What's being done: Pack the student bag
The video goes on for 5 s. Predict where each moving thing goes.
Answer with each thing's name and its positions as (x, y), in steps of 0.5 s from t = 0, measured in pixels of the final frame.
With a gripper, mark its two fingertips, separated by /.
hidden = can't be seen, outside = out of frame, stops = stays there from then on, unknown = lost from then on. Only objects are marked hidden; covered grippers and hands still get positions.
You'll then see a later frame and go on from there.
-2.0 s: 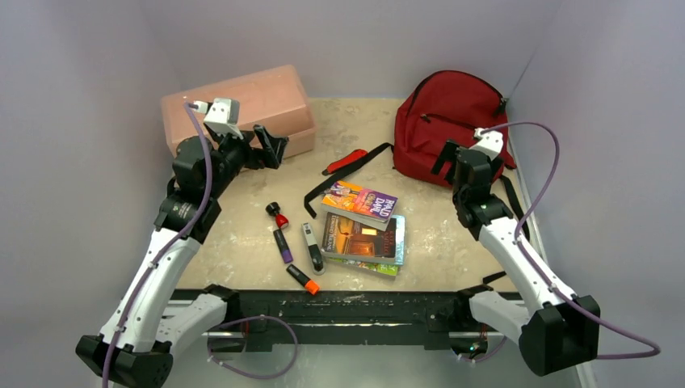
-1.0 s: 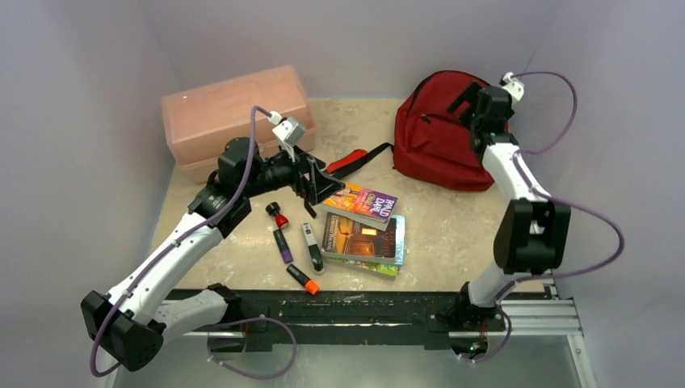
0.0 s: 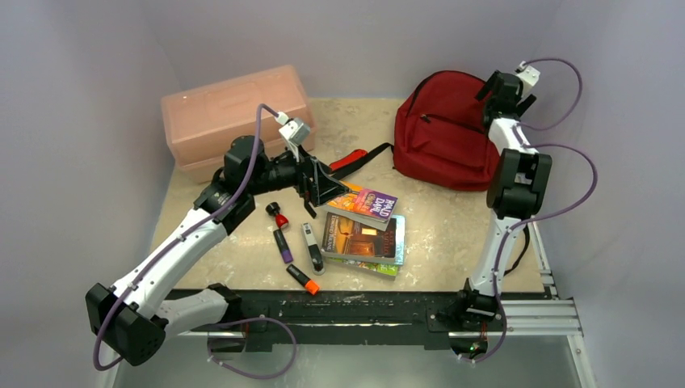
robot's left gripper: (332, 170)/(348, 187) (337, 173)/(352, 188) (337, 173)/(352, 188) (338, 174)/(353, 188) (337, 173)/(353, 185) (338, 173)/(354, 185) (340, 177)/(355, 189) stops
robot's right gripper: (490, 91)/(513, 107) (480, 92)/(501, 105) (477, 92)/(499, 103) (486, 75)/(510, 88) (472, 114)/(492, 133) (445, 164)/(458, 171) (474, 117)/(497, 133) (478, 89)/(499, 102) (483, 102)/(483, 102) (484, 104)/(484, 104) (495, 87)/(495, 87)

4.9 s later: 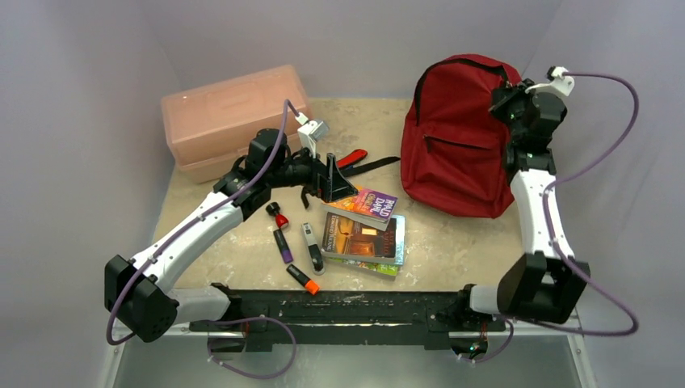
red backpack: (460, 136) (448, 161) (432, 192) (432, 217) (427, 228) (420, 233) stops
robot's left gripper: (339, 179)/(357, 190) (334, 175)/(353, 185) (350, 118)/(372, 125) (403, 155)/(406, 155) (387, 184)/(387, 184) (373, 177)/(385, 181) (373, 188)/(383, 189) (376, 192)/(377, 192) stops
robot's right gripper: (496, 88)/(496, 88) (474, 99)/(474, 99) (450, 136)/(450, 136) (440, 153)/(440, 153) (422, 181)/(435, 187) (406, 188)/(409, 190) (402, 188)/(407, 192) (399, 170)/(403, 180) stops

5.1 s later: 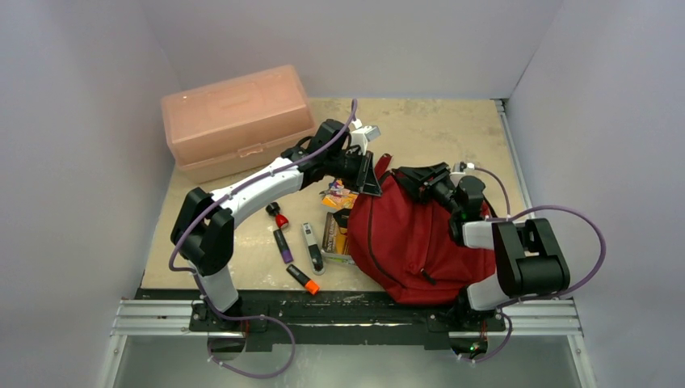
red backpack: (418, 235) (418, 235) (418, 235) (419, 234) (420, 233) (420, 233) (422, 234) (423, 231) (424, 221) (425, 213) (423, 211)
robot's left gripper: (381, 193)/(381, 193) (382, 194)/(383, 194) (383, 194)/(383, 194) (376, 194)/(389, 197) (359, 174)/(372, 165) (389, 165)/(404, 154) (405, 173)/(407, 171) (410, 161)/(410, 161) (401, 149)/(401, 149) (359, 157)/(383, 147) (356, 191)/(383, 187)
robot's right gripper: (400, 169)/(399, 178) (398, 166)/(397, 170) (397, 161)/(396, 165) (393, 159)/(393, 159) (389, 152)/(389, 152) (387, 158)/(387, 158) (388, 156)/(388, 156) (367, 171)/(367, 171) (373, 254)/(373, 254) (374, 233)/(374, 233) (372, 224)/(372, 224)

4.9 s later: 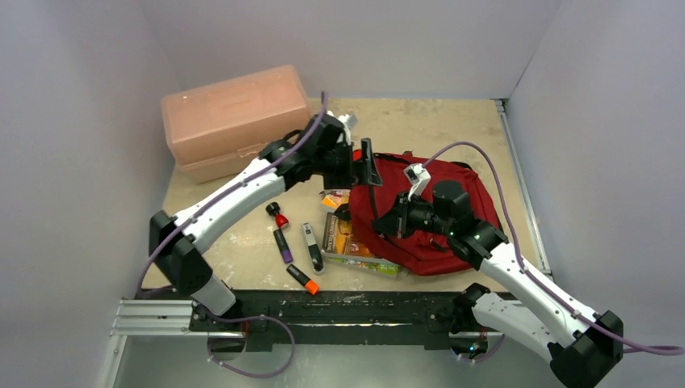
red backpack: (424, 213) (420, 202) (414, 196) stops
robot's left gripper: (352, 186)/(379, 181) (380, 169)/(380, 169) (370, 156)/(370, 156) (371, 154)/(371, 154) (367, 157)/(367, 157) (366, 157)/(366, 157) (366, 158)/(366, 158) (367, 158)/(367, 158) (368, 159)/(368, 159) (369, 160)/(369, 160) (356, 160)/(374, 162)
robot's right gripper: (372, 225)/(372, 225) (375, 228)/(375, 228) (391, 241)/(391, 241) (397, 226)/(408, 229) (414, 214)/(432, 227) (418, 225)/(424, 236) (418, 220)/(421, 234) (425, 218)/(425, 232) (418, 229)/(417, 243) (415, 231)/(414, 234) (425, 218)/(425, 218)

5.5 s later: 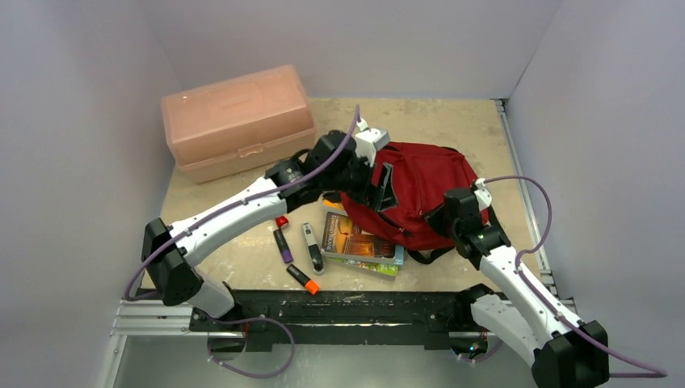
robot's left gripper: (376, 190)/(396, 200) (385, 206)/(402, 217) (386, 203)/(404, 216) (397, 205)/(416, 223) (403, 211)/(417, 225) (408, 213)/(410, 214) (410, 215)/(410, 215) (408, 219)/(408, 219) (398, 218)/(415, 232) (348, 181)/(373, 192) (291, 188)/(319, 195)
robot's right gripper: (426, 214)/(427, 214) (425, 209)/(428, 212) (428, 207)/(428, 208) (427, 202)/(427, 202) (426, 198)/(426, 198) (425, 194)/(425, 194) (423, 180)/(423, 180) (413, 149)/(413, 149) (403, 137)/(426, 144) (388, 166)/(416, 163) (340, 179)/(365, 174)

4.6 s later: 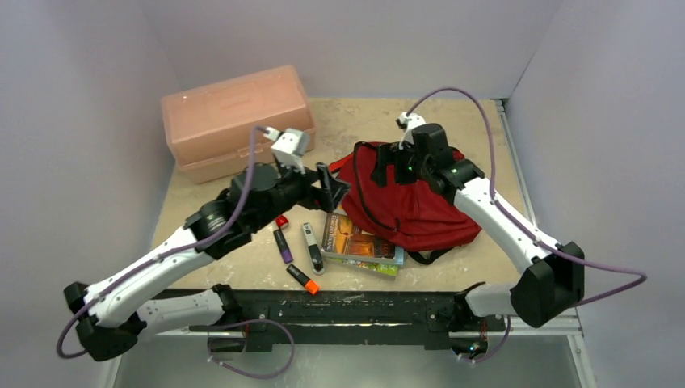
red backpack: (411, 196) (411, 196) (424, 178) (431, 131) (446, 151) (453, 150) stops
robot's left gripper: (323, 176)/(349, 185) (291, 189)/(320, 195) (287, 189)/(316, 196) (288, 197)/(315, 206) (299, 201)/(325, 212) (299, 200)/(326, 211) (300, 213)/(326, 204) (308, 206)/(331, 191) (326, 201)/(341, 189) (329, 208)/(343, 195) (329, 206)/(343, 195)
robot's right gripper: (373, 174)/(400, 170) (345, 181)/(365, 176) (399, 136)/(399, 136) (422, 84)/(422, 84) (450, 164)/(466, 149) (464, 163)/(500, 158) (392, 210)/(411, 216) (388, 211)/(407, 219) (389, 206)/(408, 214) (390, 205)/(410, 213) (387, 193)/(405, 204)

